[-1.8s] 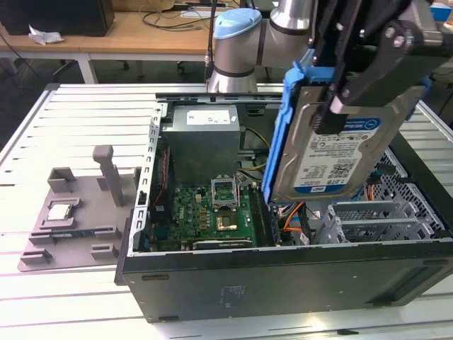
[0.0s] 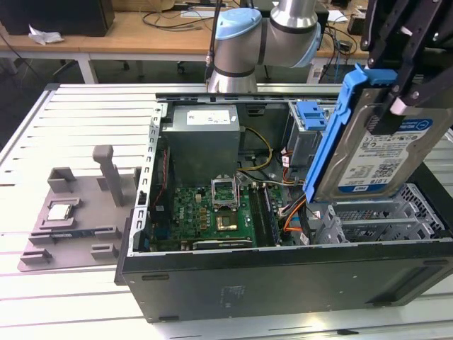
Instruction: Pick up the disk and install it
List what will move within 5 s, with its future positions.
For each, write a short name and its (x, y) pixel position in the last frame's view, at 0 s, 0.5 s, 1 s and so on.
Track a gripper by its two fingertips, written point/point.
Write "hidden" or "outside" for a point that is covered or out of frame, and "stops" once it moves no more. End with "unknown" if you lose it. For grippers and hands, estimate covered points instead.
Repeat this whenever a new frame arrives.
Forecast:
hard disk in blue caddy: (381, 140) (388, 144) (395, 148) (403, 152) (410, 156) (413, 158) (415, 160) (415, 160) (414, 161) (411, 162) (407, 167)
gripper: (368, 116)/(381, 135) (380, 116)/(394, 135) (387, 119)/(401, 138) (392, 125)/(406, 144) (400, 135)/(414, 153) (403, 141)/(415, 160) (404, 140)/(416, 159) (404, 140)/(416, 159) (403, 141)/(416, 159) (399, 142)/(411, 160) (396, 144)/(408, 161)

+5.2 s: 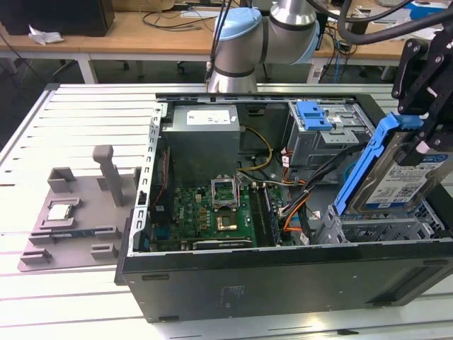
hard disk in blue caddy: (406, 169) (400, 175) (395, 182) (393, 185) (390, 187) (388, 190) (386, 193) (376, 206) (367, 220) (360, 231) (360, 231)
gripper: (395, 147)/(406, 164) (389, 156)/(399, 173) (386, 160)/(396, 177) (383, 164)/(393, 181) (380, 169)/(390, 186) (378, 172)/(387, 189) (378, 172)/(387, 189) (377, 169)/(389, 191) (377, 170)/(388, 191) (382, 180)/(383, 181) (382, 180)/(382, 181)

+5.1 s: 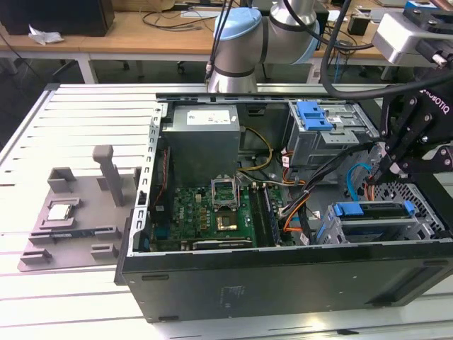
gripper: (382, 180)/(382, 181) (382, 180)/(382, 181) (386, 180)/(386, 180) (390, 180)/(390, 180) (394, 180)/(394, 180) (399, 181)/(399, 181) (401, 183)/(401, 183) (401, 181)/(401, 182) (397, 172)/(397, 173) (393, 167)/(393, 167) (393, 167)/(393, 167)

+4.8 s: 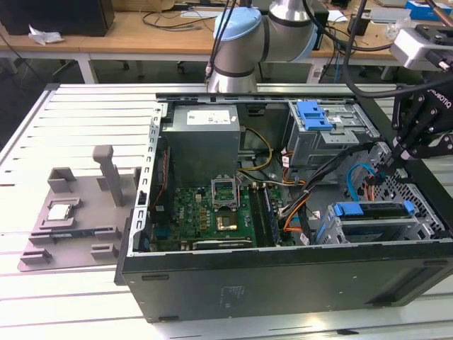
black power connector with red wires: (374, 180) (374, 180) (374, 180) (374, 180) (374, 180) (374, 180) (374, 178) (374, 178) (377, 183) (381, 188) (385, 194)
gripper: (393, 167)/(393, 167) (390, 162)/(396, 172) (386, 158)/(395, 171) (384, 162)/(392, 175) (383, 165)/(391, 178) (383, 165)/(391, 178) (385, 170)/(388, 174) (385, 170)/(388, 173) (385, 173)/(387, 176) (388, 182)/(391, 186) (394, 193)/(396, 196)

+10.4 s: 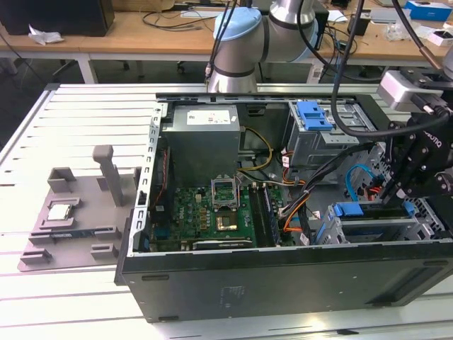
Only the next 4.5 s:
gripper: (387, 201)/(389, 205) (387, 201)/(389, 205) (388, 200)/(390, 203) (388, 199)/(390, 203) (387, 199)/(389, 203) (386, 201)/(388, 204) (385, 202)/(387, 205) (384, 203)/(386, 206) (383, 201)/(387, 209) (389, 190)/(394, 197)

